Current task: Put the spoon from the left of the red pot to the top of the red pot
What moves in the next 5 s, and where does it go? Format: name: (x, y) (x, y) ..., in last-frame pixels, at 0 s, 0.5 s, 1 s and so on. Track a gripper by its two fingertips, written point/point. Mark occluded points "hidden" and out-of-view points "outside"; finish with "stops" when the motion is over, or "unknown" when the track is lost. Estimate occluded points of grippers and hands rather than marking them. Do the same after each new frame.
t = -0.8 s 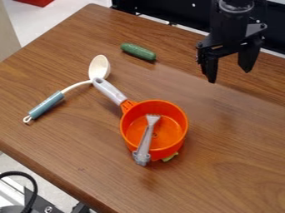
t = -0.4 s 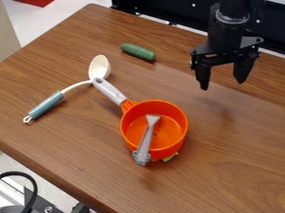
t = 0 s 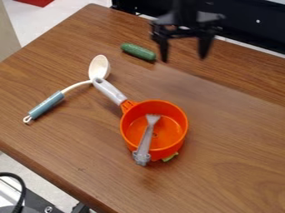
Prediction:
white ladle spoon with blue handle: (68, 88) (68, 88) (68, 88) (68, 88) (68, 88) (68, 88) (68, 88) (78, 73) (95, 55) (131, 38) (180, 42)
black robot gripper: (164, 62)/(203, 59) (129, 48)/(168, 51) (73, 55)/(106, 61) (47, 69)/(69, 80) (45, 89)/(64, 101) (51, 96)/(66, 105) (57, 99)/(64, 103) (66, 84)/(75, 88) (85, 66)/(95, 69) (122, 50)/(135, 51) (171, 56)/(184, 57)

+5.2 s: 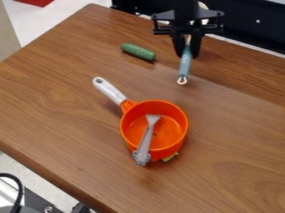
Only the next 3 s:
white ladle spoon with blue handle: (190, 43) (193, 60) (194, 66) (192, 72) (197, 73) stops
black robot gripper: (181, 57)/(194, 58) (183, 73)/(195, 76) (183, 78)/(195, 81) (176, 83)/(192, 88) (168, 81)/(199, 90) (173, 73)/(208, 79) (173, 73)/(208, 77)

